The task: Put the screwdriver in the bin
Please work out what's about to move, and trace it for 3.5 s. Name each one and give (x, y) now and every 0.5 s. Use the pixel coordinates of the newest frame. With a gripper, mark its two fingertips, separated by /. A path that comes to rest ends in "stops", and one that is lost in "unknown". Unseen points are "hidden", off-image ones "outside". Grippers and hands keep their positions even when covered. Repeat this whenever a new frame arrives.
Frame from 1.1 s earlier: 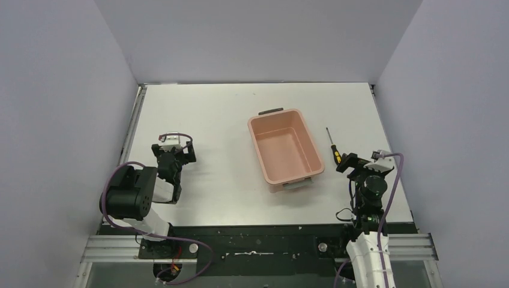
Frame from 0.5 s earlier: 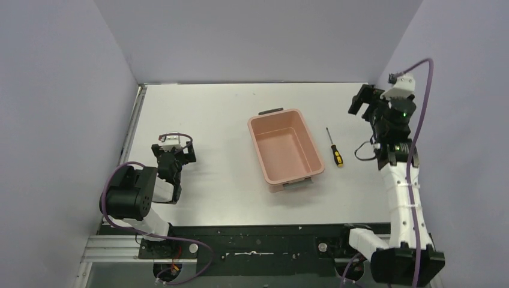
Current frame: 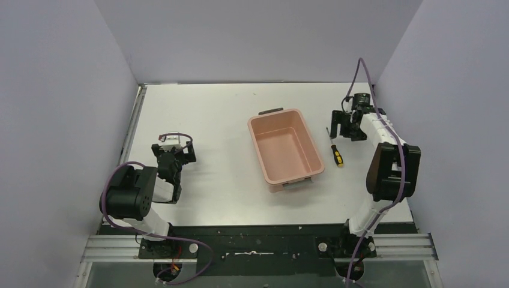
black and yellow screwdriver: (334, 147) (336, 148) (325, 123) (287, 124) (283, 159) stops
right gripper: (332, 137)/(352, 139) (333, 152)/(340, 151) (322, 128)/(329, 127) (284, 129)/(292, 127) (279, 164)/(289, 162) (274, 158)/(296, 153) (284, 128)/(322, 116) (320, 143)/(359, 141)

